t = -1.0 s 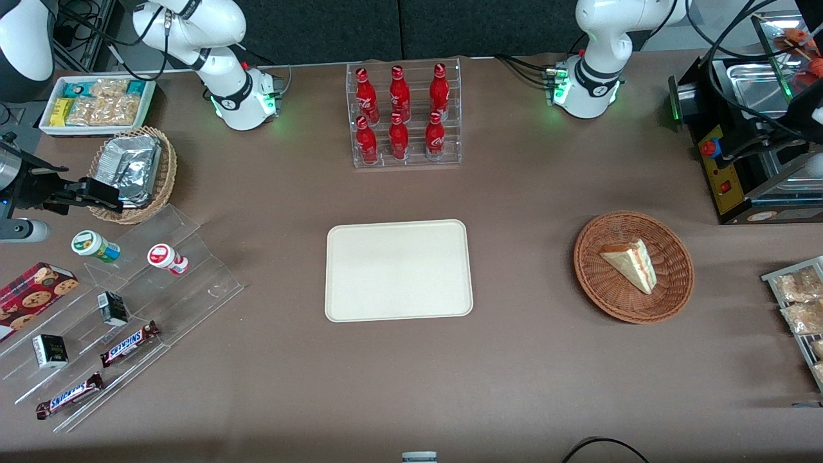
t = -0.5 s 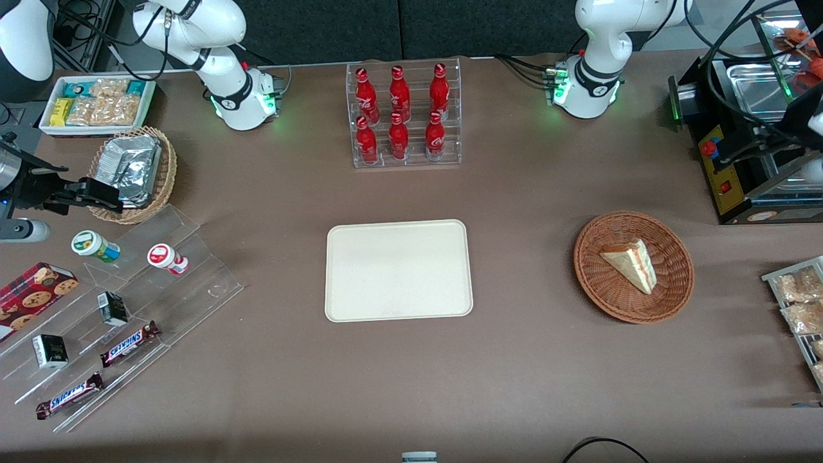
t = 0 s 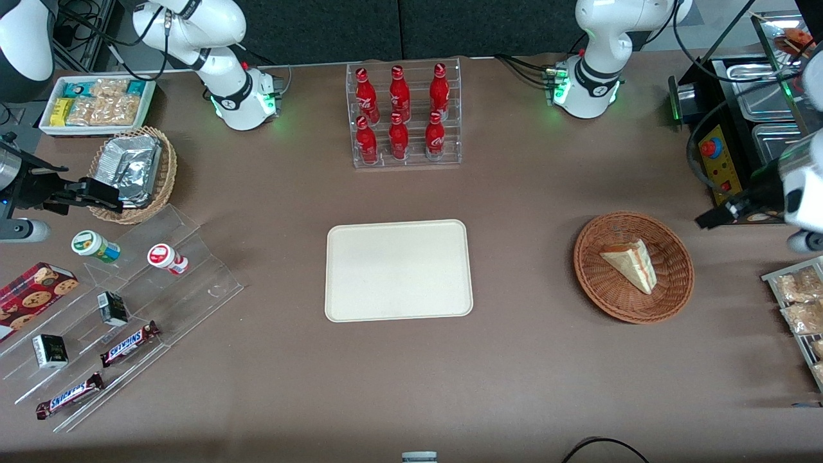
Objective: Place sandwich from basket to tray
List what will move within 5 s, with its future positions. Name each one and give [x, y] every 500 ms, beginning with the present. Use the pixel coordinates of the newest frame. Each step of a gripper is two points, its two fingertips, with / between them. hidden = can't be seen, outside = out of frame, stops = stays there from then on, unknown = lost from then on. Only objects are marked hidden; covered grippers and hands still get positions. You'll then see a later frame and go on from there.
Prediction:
triangular sandwich: [631, 265] [631, 265] [631, 265] [631, 265] [631, 265] [631, 265] [631, 265] [630, 261] [594, 246] [529, 256] [463, 266]
gripper: [701, 222]/[741, 201] [670, 253]/[694, 225] [648, 257]/[666, 230] [644, 261]/[660, 235] [634, 268]/[649, 242] [615, 265]/[632, 241] [620, 259]/[628, 248] [625, 245]/[629, 240] [583, 225]/[588, 222] [483, 231]/[489, 229] [427, 240]/[433, 239]

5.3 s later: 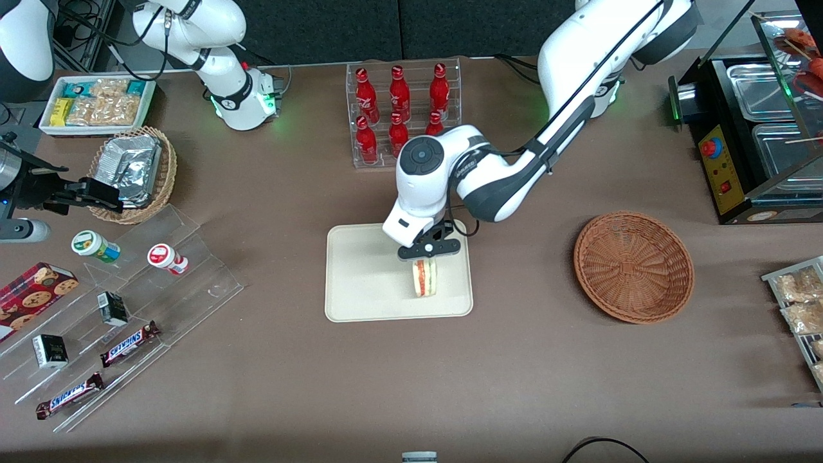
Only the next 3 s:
gripper: [420, 247]/[425, 246] [414, 251]/[419, 250] [407, 255]/[426, 253] [413, 253]/[452, 244] [493, 238]/[537, 217] [571, 212]/[621, 193] [682, 183]/[739, 172]

